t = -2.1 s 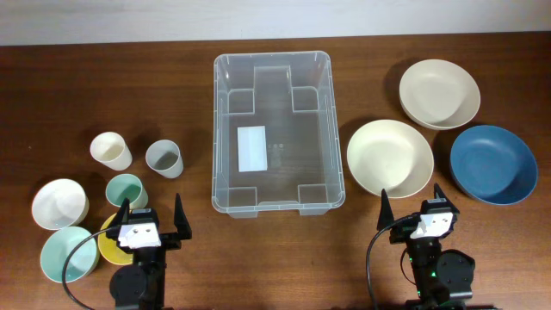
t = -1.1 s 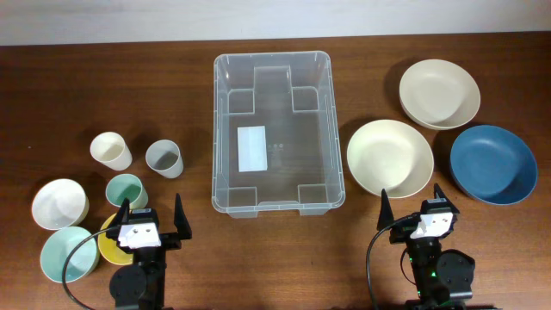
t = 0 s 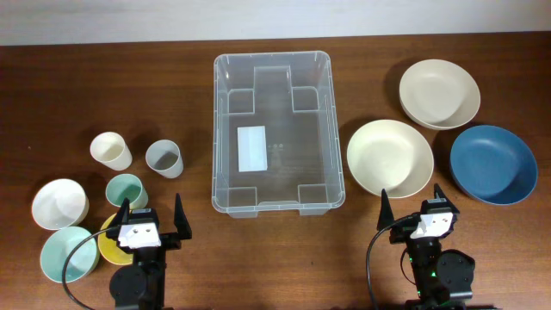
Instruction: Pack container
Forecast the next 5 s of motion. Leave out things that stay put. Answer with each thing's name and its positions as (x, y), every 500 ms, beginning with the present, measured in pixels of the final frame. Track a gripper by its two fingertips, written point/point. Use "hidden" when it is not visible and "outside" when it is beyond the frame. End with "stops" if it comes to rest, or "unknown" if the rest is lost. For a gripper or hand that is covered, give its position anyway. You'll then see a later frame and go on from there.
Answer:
robot's left gripper: (127, 200)/(176, 195) (127, 200)/(176, 195) (116, 184)/(167, 176) (110, 155)/(163, 147) (110, 145)/(162, 137) stops
robot's right gripper: (384, 190)/(431, 186) (387, 190)/(432, 189) (394, 172)/(442, 174) (420, 138)/(467, 151) (427, 152)/(463, 175) (412, 172)/(443, 193) (410, 173)/(435, 197) (410, 172)/(433, 195) (414, 178)/(428, 193) (413, 185)/(421, 194) (413, 188)/(419, 194)

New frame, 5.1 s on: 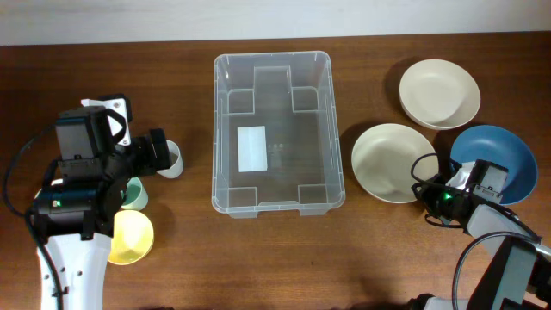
large cream bowl: (394, 163) (392, 167) (395, 162) (363, 150) (322, 136) (280, 122) stops
robot's right gripper: (413, 188)/(419, 194) (415, 193)/(415, 194) (414, 193)/(414, 193) (445, 123)/(445, 123) (345, 74)/(345, 74) (309, 109)/(309, 109) (297, 106)/(314, 103) (321, 42)/(365, 28) (393, 79)/(437, 70) (395, 105)/(434, 97) (402, 108)/(435, 103)

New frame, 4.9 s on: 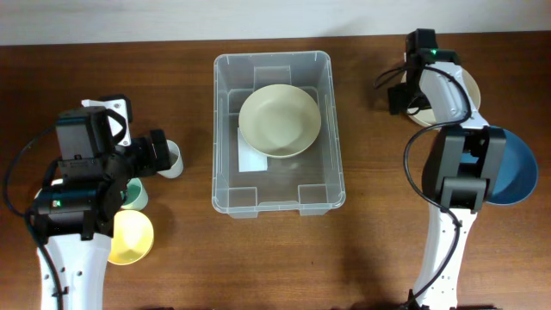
large beige bowl: (440, 95) (446, 95) (455, 92) (454, 90) (454, 89) (386, 91) (319, 94) (278, 101) (279, 116) stops
robot's right gripper: (400, 108)/(437, 103) (407, 105)/(426, 103) (416, 100)/(417, 100) (416, 99)/(416, 99) (408, 95)/(408, 95) (373, 46)/(373, 46) (271, 107)/(271, 107) (268, 140)/(268, 140) (267, 140)/(273, 124) (363, 65)/(397, 61) (450, 121)/(484, 136)

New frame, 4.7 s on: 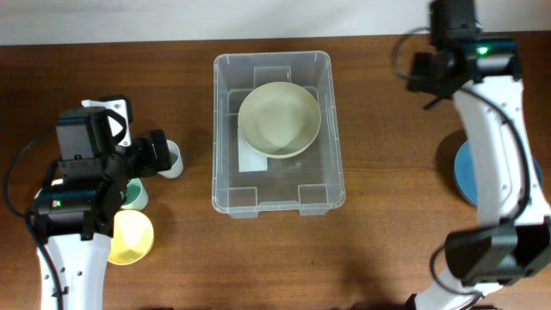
large blue bowl: (498, 174) (498, 174) (498, 174) (497, 175) (484, 158) (420, 65) (368, 68) (320, 95) (280, 118) stops
robot's right gripper: (420, 78)/(460, 85) (444, 140)/(476, 154) (445, 156)/(465, 164) (460, 162)/(462, 163) (456, 158)/(456, 158) (383, 79)/(383, 79) (270, 120)/(270, 120) (269, 140)/(269, 140) (272, 135)/(273, 125) (398, 62)/(450, 60) (453, 130)/(499, 152)

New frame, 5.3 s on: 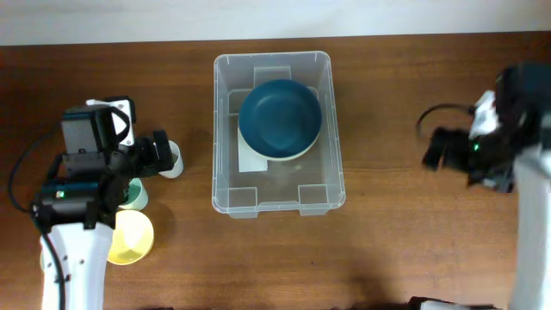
grey cup: (164, 159) (164, 159) (164, 159) (166, 154) (170, 113) (259, 147) hidden (307, 183) stops
robot's left gripper: (113, 149)/(164, 141) (148, 139)/(191, 134) (162, 151)/(197, 146) (182, 149)/(182, 149) (195, 109)/(196, 108) (292, 130)/(293, 130) (317, 168)/(318, 168) (321, 181)/(327, 181) (313, 177)/(327, 177) (245, 114)/(277, 111) (129, 118)/(162, 105)
robot's right gripper: (431, 156)/(480, 174) (395, 186)/(443, 195) (391, 187)/(438, 196) (392, 189)/(438, 197) (396, 188)/(441, 197) (403, 186)/(448, 197) (412, 187)/(457, 202) stops

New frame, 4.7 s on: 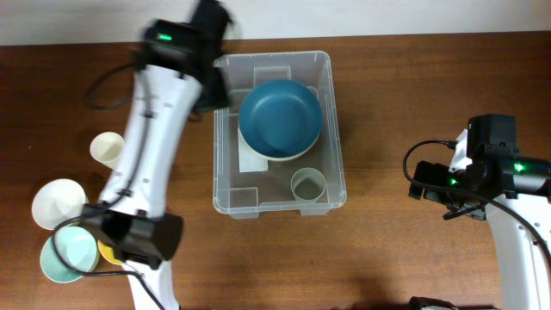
green cup: hidden (127, 192) (127, 192) (127, 192) (134, 173) hidden hidden hidden (307, 183) stops
robot's left gripper: (181, 111)/(214, 103) (114, 146)/(149, 132) (104, 191)/(140, 169) (133, 194)/(157, 180) (148, 175)/(149, 174) (249, 109)/(250, 109) (318, 155)/(319, 155) (325, 172)/(326, 172) (312, 174)/(333, 179) (261, 139)/(293, 141) (99, 122)/(131, 102)

